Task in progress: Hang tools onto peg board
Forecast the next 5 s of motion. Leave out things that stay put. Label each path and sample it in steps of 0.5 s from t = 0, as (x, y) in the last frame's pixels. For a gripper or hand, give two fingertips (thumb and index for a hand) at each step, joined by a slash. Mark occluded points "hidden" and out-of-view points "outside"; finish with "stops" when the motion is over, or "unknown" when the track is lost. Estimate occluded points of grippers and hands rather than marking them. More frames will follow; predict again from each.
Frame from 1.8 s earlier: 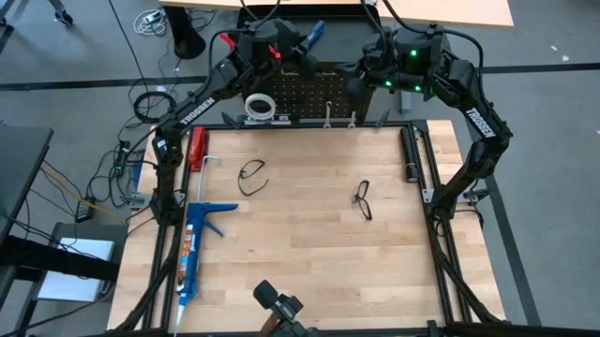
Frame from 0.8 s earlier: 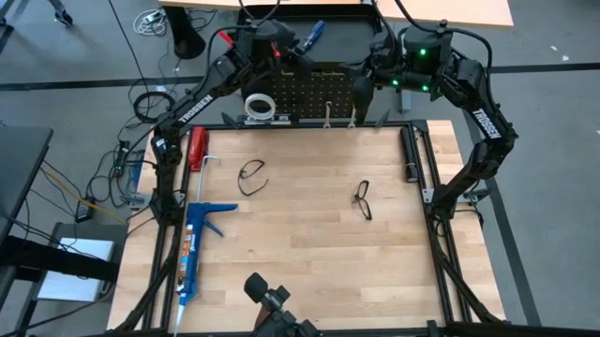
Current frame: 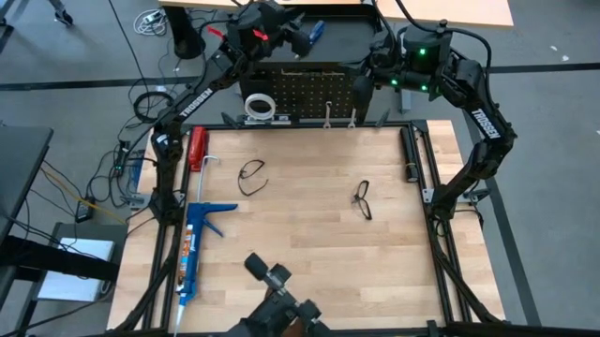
hand on the left: (280, 304)/(269, 293) (280, 302)/(271, 293) (280, 306)/(270, 296) outside outside outside (279, 320)/(262, 325) (266, 312)/(247, 304) (249, 284)/(229, 279) (277, 273)/(254, 271) outside
robot's left gripper: (296, 9)/(305, 15) (302, 34)/(310, 40) (305, 26)/(312, 31) outside/(300, 6) (257, 11)/(267, 17) (254, 18)/(263, 28) (271, 22)/(280, 28) outside/(282, 3) outside (307, 7)/(310, 11) outside
robot's right gripper: (338, 67)/(338, 67) (338, 68)/(338, 67) (338, 68)/(338, 67) (341, 45)/(342, 44) (314, 63)/(314, 62) (318, 40)/(319, 39) (321, 38)/(322, 37) (311, 65)/(311, 64) (318, 69)/(319, 68) (327, 61)/(328, 60) (335, 53)/(336, 52)

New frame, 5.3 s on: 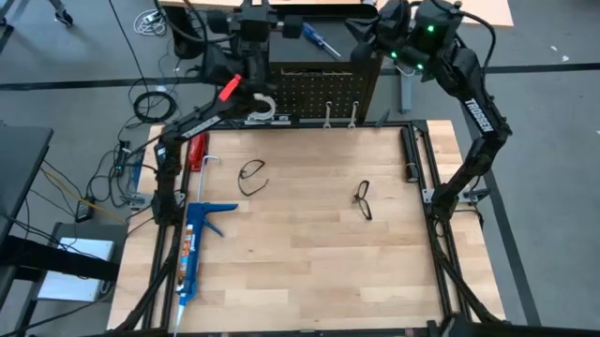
hand on the left: outside outside outside outside outside outside outside outside (254, 276)/(244, 254) (277, 270)/(259, 260) (301, 263)/(276, 265)
hand on the right: outside (362, 318)/(380, 288) (357, 307)/(379, 276) (361, 307)/(378, 273) (364, 309)/(380, 276) (372, 307)/(387, 275) (372, 308)/(389, 276) outside outside outside outside
robot's left gripper: outside (251, 5)/(259, 7) (236, 11)/(245, 12) (238, 14)/(247, 16) (239, 15)/(248, 17) (239, 14)/(248, 16) (237, 12)/(246, 14) (246, 1)/(253, 4) outside/(267, 1) outside/(279, 1) (316, 0)/(318, 2)
robot's right gripper: (345, 24)/(346, 23) (321, 18)/(322, 17) (317, 22)/(321, 18) (317, 35)/(322, 28) (318, 46)/(324, 40) (325, 42)/(328, 39) (325, 37)/(326, 36) (326, 10)/(329, 7) (360, 30)/(361, 27) (362, 37)/(363, 35) (362, 39)/(363, 38)

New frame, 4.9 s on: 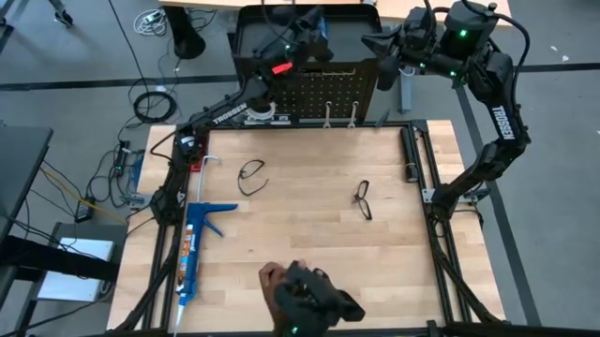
hand on the left: (300, 263)/(275, 266) (305, 264)/(279, 264) (310, 265)/(284, 262) (322, 274)/(308, 260) (308, 330)/(293, 301) outside outside outside outside outside outside
hand on the right: outside outside outside outside outside outside (329, 317)/(363, 286) (342, 307)/(375, 275) (355, 302)/(384, 271) (364, 305)/(389, 275) (372, 312)/(394, 280)
robot's left gripper: (317, 5)/(319, 7) outside/(311, 1) (323, 7)/(325, 10) (333, 7)/(335, 10) outside outside outside stops
robot's right gripper: (362, 39)/(363, 38) (363, 40)/(363, 39) (361, 45)/(361, 44) (361, 47)/(361, 46) (361, 42)/(363, 39) (317, 22)/(323, 11) (297, 17)/(309, 9) (318, 24)/(329, 18) (325, 33)/(335, 28) (326, 40)/(334, 35) (331, 50)/(337, 45)

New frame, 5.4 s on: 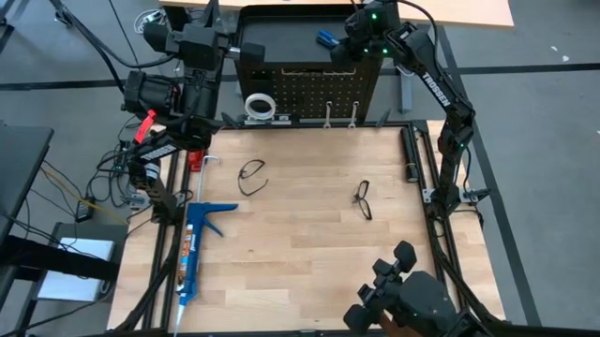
blue-handled screwdriver: (336, 44) (336, 37) (334, 70) (324, 140) (315, 168) (309, 187) (308, 191) (307, 195) stops
robot's left gripper: outside outside outside outside outside outside (217, 3)/(218, 3) (237, 11)/(241, 12) (285, 65)/(286, 67) (299, 124)/(300, 125) (266, 127)/(267, 128)
robot's right gripper: (331, 49)/(336, 45) (333, 28)/(338, 24) (344, 77)/(343, 69) (321, 155)/(321, 148) (310, 183)/(312, 178) (303, 193)/(305, 187) (307, 205)/(310, 196) (313, 178)/(318, 164) (322, 155)/(329, 143) (315, 131)/(322, 117) (306, 121)/(317, 106)

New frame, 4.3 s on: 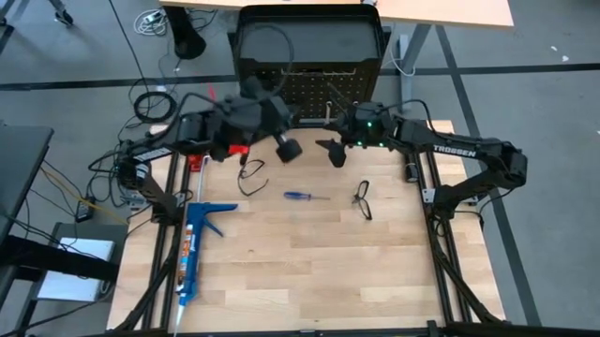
robot's left gripper: (298, 104)/(299, 105) (282, 128)/(282, 129) (249, 127)/(250, 128) (229, 123)/(229, 125) (229, 122)/(230, 123) (229, 121)/(230, 122) (229, 121)/(230, 123) (229, 122)/(230, 123) (231, 122)/(232, 123) (240, 122)/(241, 123) (249, 121)/(250, 122)
robot's right gripper: (316, 143)/(323, 129) (312, 126)/(319, 112) (293, 113)/(309, 95) (295, 103)/(312, 85) (306, 104)/(325, 91) (311, 101)/(331, 86) (319, 107)/(327, 86) (327, 103)/(330, 83) (325, 97)/(330, 79) (327, 92)/(332, 73) (325, 92)/(329, 74)

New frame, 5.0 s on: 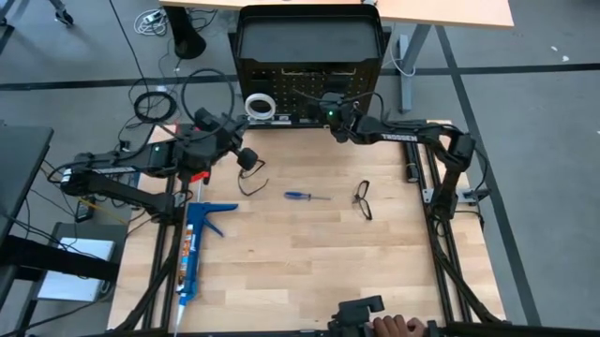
hand on the right: (369, 329)/(378, 319) (369, 325)/(376, 315) (366, 324)/(373, 313) (356, 329)/(362, 319) (353, 333)/(359, 323) (353, 330)/(360, 319) (351, 323)/(360, 312) (347, 323)/(356, 312) (350, 321)/(359, 310) (356, 324)/(363, 310) (364, 332)/(369, 323)
robot's right gripper: (325, 92)/(329, 74) (326, 89)/(331, 71) (323, 93)/(327, 75) (316, 95)/(320, 77) (295, 103)/(300, 84) (302, 93)/(312, 74) stops

